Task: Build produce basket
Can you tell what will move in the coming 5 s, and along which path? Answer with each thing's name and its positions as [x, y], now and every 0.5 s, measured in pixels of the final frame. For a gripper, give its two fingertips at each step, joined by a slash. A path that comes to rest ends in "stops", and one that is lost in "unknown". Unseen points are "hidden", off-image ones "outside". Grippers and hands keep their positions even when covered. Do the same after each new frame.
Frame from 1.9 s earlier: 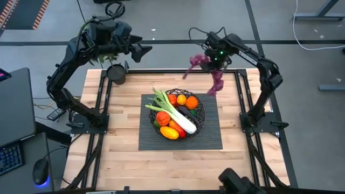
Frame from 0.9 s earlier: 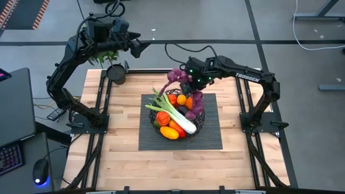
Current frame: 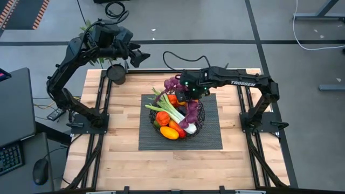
string of purple onions: [182, 100] [184, 105] [184, 108] [184, 108] [184, 108] [183, 110] stops
robot's left gripper: [140, 47]/[150, 55] [143, 50]/[152, 60] [144, 53]/[153, 62] [144, 53]/[153, 62] [145, 52]/[153, 62] [145, 53]/[153, 63] [141, 54]/[148, 64] [146, 64]/[147, 74] [147, 58]/[147, 67] [161, 59]/[161, 69] [168, 60]/[168, 68]
robot's right gripper: [183, 100]/[188, 99] [184, 104]/[190, 102] [184, 107]/[194, 104] [186, 107]/[196, 103] [185, 109]/[194, 105] [183, 113]/[192, 109] [187, 97]/[195, 93] [205, 87]/[207, 85] [225, 87]/[225, 87] [233, 87]/[233, 87] [236, 86]/[236, 86]

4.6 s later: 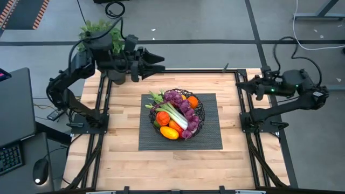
robot's left gripper: [164, 60]/[164, 68] [168, 60]/[168, 68] [168, 60]/[168, 67] [168, 60]/[169, 67] [172, 62]/[173, 67] [171, 64]/[173, 69] [170, 66]/[172, 73] [164, 75]/[165, 82] [132, 78]/[132, 79] [105, 92]/[105, 93] [106, 104]/[106, 104]
robot's right gripper: [234, 85]/[234, 85] [237, 85]/[237, 85] [241, 83]/[241, 83] [232, 92]/[232, 92] [223, 101]/[223, 101] [220, 101]/[220, 101] [217, 106]/[217, 106] stops

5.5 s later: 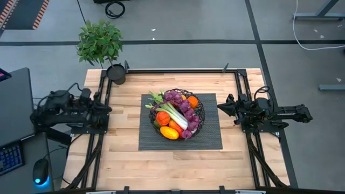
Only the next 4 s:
robot's left gripper: [112, 109]/[112, 109] [124, 112]/[124, 112] [135, 113]/[135, 113] stops

